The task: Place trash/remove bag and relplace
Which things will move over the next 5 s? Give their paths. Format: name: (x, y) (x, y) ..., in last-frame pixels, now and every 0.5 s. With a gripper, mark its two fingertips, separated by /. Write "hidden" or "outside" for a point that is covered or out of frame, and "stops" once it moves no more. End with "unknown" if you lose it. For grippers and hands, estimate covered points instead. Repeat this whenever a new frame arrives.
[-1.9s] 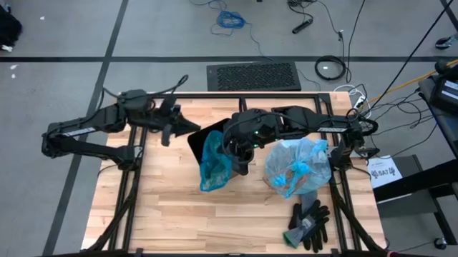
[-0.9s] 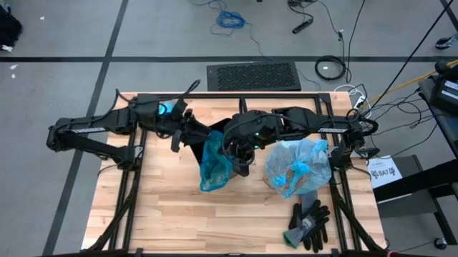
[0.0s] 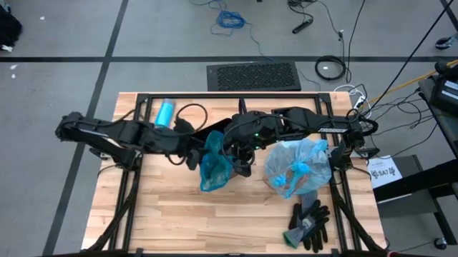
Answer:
empty blue trash bag: (218, 159) (216, 153) (215, 144) (215, 136) (214, 135) (215, 137) stops
robot's left gripper: (205, 143)/(210, 150) (208, 135)/(208, 135) (199, 123)/(199, 123) (177, 125)/(177, 125) (176, 123)/(176, 123) (175, 126)/(175, 126) (178, 137)/(178, 137) (185, 146)/(185, 146) (185, 146)/(185, 146) stops
robot's right gripper: (220, 152)/(220, 152) (214, 158)/(214, 158) (238, 138)/(238, 138) (246, 115)/(246, 115) (225, 117)/(225, 117) (235, 117)/(235, 117) (245, 126)/(245, 126) (239, 129)/(239, 129) (241, 139)/(241, 139) (234, 154)/(231, 147) (235, 155)/(229, 146)

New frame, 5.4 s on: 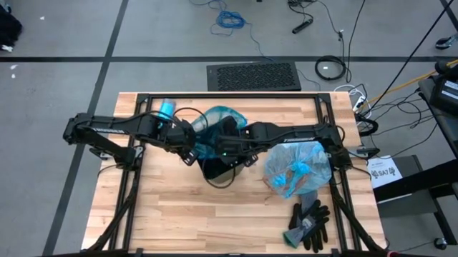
empty blue trash bag: (218, 134) (219, 142) (220, 149) (220, 156) (220, 159) (221, 156) (222, 154) (223, 154) stops
robot's left gripper: (188, 147)/(188, 147) (188, 149)/(188, 149) (184, 155)/(184, 155) (176, 159)/(176, 159) (179, 146)/(179, 146) (184, 144)/(184, 145) (184, 144)/(184, 144) (184, 144)/(184, 144) (191, 144)/(191, 145) (191, 144)/(191, 145) (189, 147)/(191, 150)
robot's right gripper: (232, 142)/(230, 139) (241, 147)/(241, 147) (243, 173)/(243, 173) (238, 191)/(238, 191) (251, 184)/(251, 184) (251, 182)/(251, 182) (254, 175)/(256, 170) (261, 138)/(263, 131) (255, 123)/(257, 117) (233, 134)/(234, 129) (231, 137)/(231, 133)

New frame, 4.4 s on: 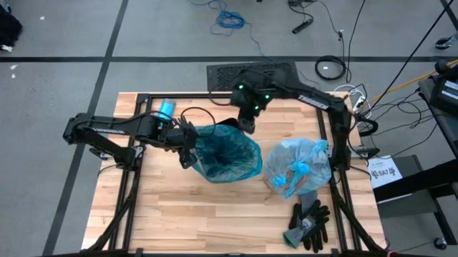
robot's left gripper: (191, 144)/(191, 145) (190, 147)/(191, 148) (188, 146)/(192, 153) (184, 134)/(188, 141) (187, 132)/(191, 140) (187, 133)/(191, 141) (187, 140)/(190, 147) (186, 146)/(189, 153) (187, 147)/(190, 154) (184, 146)/(186, 153) (180, 143)/(183, 150)
robot's right gripper: (237, 125)/(239, 120) (231, 137)/(231, 133) (231, 139)/(232, 134) (231, 139)/(232, 134) (226, 140)/(226, 140) (239, 122)/(239, 122) (243, 127)/(243, 127) (244, 128)/(244, 128) (244, 128)/(244, 128) (245, 129)/(245, 128) (250, 124)/(251, 123)

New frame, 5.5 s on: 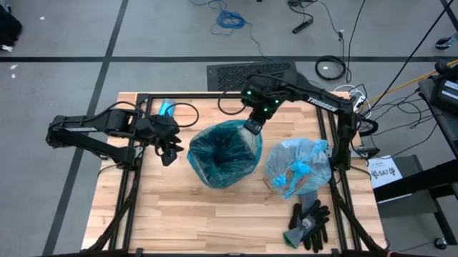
empty blue trash bag: (225, 153) (225, 153) (224, 153) (224, 153) (224, 155) (224, 154) (224, 154) (224, 154) (224, 154) (225, 154) (219, 137)
black trash bin: (223, 154) (223, 154) (223, 154) (223, 154) (224, 155) (224, 155) (224, 155) (224, 155) (224, 155) (224, 155) (219, 140)
robot's left gripper: (181, 141)/(183, 149) (181, 141)/(183, 149) (181, 140)/(183, 148) (180, 140)/(183, 148) (180, 140)/(183, 148) (181, 140)/(183, 148) (183, 137)/(185, 145) (178, 151)/(179, 158) (177, 162)/(178, 168) (176, 164)/(177, 170) (173, 164)/(174, 170)
robot's right gripper: (252, 123)/(253, 122) (250, 127)/(256, 119) (253, 129)/(254, 128) (247, 129)/(247, 129) (253, 142)/(253, 142) (252, 132)/(252, 132) (257, 140)/(257, 140) (258, 182)/(258, 182) (235, 189)/(235, 189) (222, 190)/(222, 190) (212, 175)/(212, 175)

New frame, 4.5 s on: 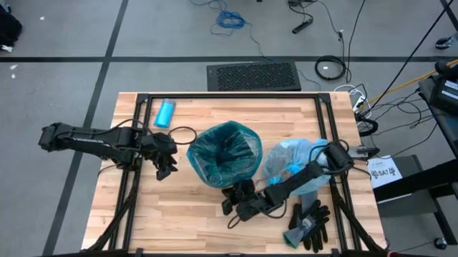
empty blue trash bag: (225, 154) (219, 137) (213, 120) stops
black trash bin: (224, 155) (219, 140) (213, 124) stops
robot's left gripper: (176, 164)/(177, 170) (173, 164)/(174, 170) (172, 160)/(173, 166) (172, 157)/(173, 163) (173, 155)/(173, 163) (180, 160)/(178, 168) (185, 163)/(181, 171) (187, 165)/(185, 173) (187, 163)/(185, 171) (182, 157)/(180, 166) (182, 158)/(180, 167)
robot's right gripper: (222, 190)/(222, 190) (212, 175)/(212, 175) (211, 157)/(211, 157) (209, 168)/(209, 168) (217, 168)/(217, 168) (233, 185)/(233, 185) (257, 187)/(257, 187) (276, 165)/(276, 165) (276, 157)/(276, 157) (280, 151)/(280, 151) (286, 151)/(286, 151)

